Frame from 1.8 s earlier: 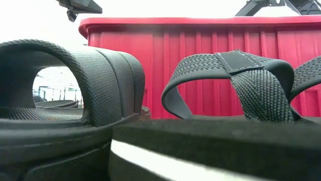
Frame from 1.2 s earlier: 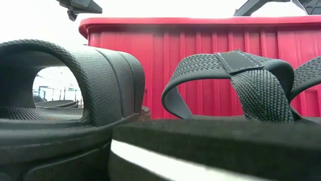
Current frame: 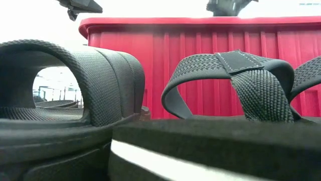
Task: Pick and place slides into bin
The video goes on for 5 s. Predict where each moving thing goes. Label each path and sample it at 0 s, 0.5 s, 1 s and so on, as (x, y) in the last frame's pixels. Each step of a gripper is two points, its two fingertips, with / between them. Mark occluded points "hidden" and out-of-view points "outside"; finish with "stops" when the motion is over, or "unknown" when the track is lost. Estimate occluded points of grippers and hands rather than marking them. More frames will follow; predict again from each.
black sandal with white stripe: (315, 103) (315, 103) (315, 103) (315, 103) (315, 103) (315, 103) (315, 103) (315, 103) (315, 103) (315, 102) (318, 53)
left gripper: (73, 20)/(102, 11) (74, 19)/(103, 8) (77, 17)/(103, 2) (77, 17)/(102, 0) stops
right gripper: (210, 24)/(231, 26) outside outside outside outside outside (270, 20)/(320, 15) (268, 43)/(320, 43) (267, 53)/(320, 60) (273, 63)/(308, 63) (282, 23)/(308, 28)

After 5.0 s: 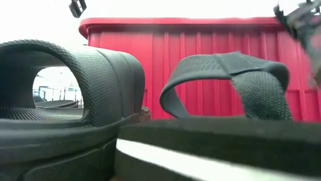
left gripper: (77, 18)/(100, 0) (76, 18)/(100, 0) (75, 19)/(100, 0) (75, 19)/(100, 0) (75, 20)/(100, 1) (74, 22)/(99, 3) (72, 24)/(98, 6) stops
right gripper: (282, 23)/(308, 28) outside outside (193, 30)/(206, 33) (189, 40)/(201, 42) (182, 56)/(194, 59) (174, 72)/(187, 75) (173, 75)/(194, 78) (177, 75)/(200, 78) (178, 75)/(201, 78) (182, 49)/(205, 50)

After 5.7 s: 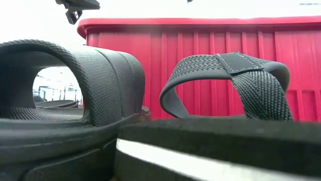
black sandal with white stripe: (227, 128) (227, 128) (227, 128) (227, 128) (227, 128) (227, 128) (243, 118) (262, 62) (256, 2) hidden (217, 9)
left gripper: (72, 24)/(99, 7) (72, 23)/(99, 6) (68, 27)/(97, 3) (67, 27)/(96, 3) (67, 27)/(94, 2) (66, 27)/(94, 2) (66, 27)/(93, 3) (66, 28)/(93, 3) (66, 28)/(93, 3) (65, 27)/(95, 3) (66, 26)/(97, 1)
right gripper: (189, 2)/(213, 0) outside outside (209, 13)/(242, 2) (201, 40)/(249, 18) (205, 53)/(280, 49) (210, 54)/(294, 53) (216, 45)/(266, 38) outside outside (202, 5)/(217, 5)

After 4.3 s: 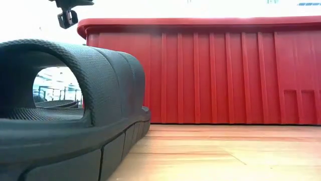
left gripper: (65, 28)/(93, 3) (66, 26)/(97, 2) (67, 25)/(95, 1) (69, 24)/(95, 0) (70, 24)/(98, 0) (70, 24)/(100, 0) (70, 24)/(100, 0) (70, 24)/(100, 0) (71, 22)/(101, 0) (74, 20)/(101, 0) (80, 7)/(102, 0)
right gripper: outside (207, 0)/(221, 0) (190, 18)/(205, 20) (176, 39)/(192, 42) (168, 59)/(183, 61) (162, 70)/(179, 73) (161, 70)/(183, 73) (160, 69)/(185, 71) (156, 48)/(181, 52) (175, 23)/(175, 19) (208, 11)/(195, 3)

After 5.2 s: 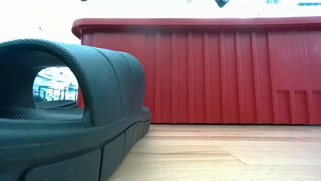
black rubber slide: (68, 115) (68, 115) (68, 115) (68, 115) (68, 115) (68, 115) (86, 84) (110, 46) (133, 8) (150, 0) (164, 0)
left gripper: (83, 0)/(103, 0) (79, 2)/(97, 0) (74, 4)/(91, 0) (69, 6)/(85, 0) (70, 38)/(88, 21) (71, 70)/(90, 42) outside outside outside outside outside
right gripper: (221, 7)/(208, 0) (228, 8)/(215, 0) (236, 9)/(222, 0) (243, 10)/(228, 0) (245, 8)/(230, 0) (247, 6)/(233, 0) (248, 6)/(233, 0) (248, 6)/(233, 0) (248, 6)/(233, 0) (240, 5)/(247, 0) (231, 3)/(265, 0)

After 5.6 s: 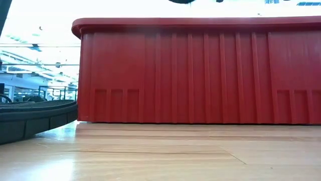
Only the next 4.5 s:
black rubber slide: (182, 0) (192, 1) (194, 0) hidden hidden hidden hidden hidden hidden hidden
right gripper: (219, 2)/(286, 0) (220, 9)/(283, 3) (222, 9)/(283, 3) (222, 7)/(283, 3) (222, 5)/(283, 4) outside outside outside outside outside

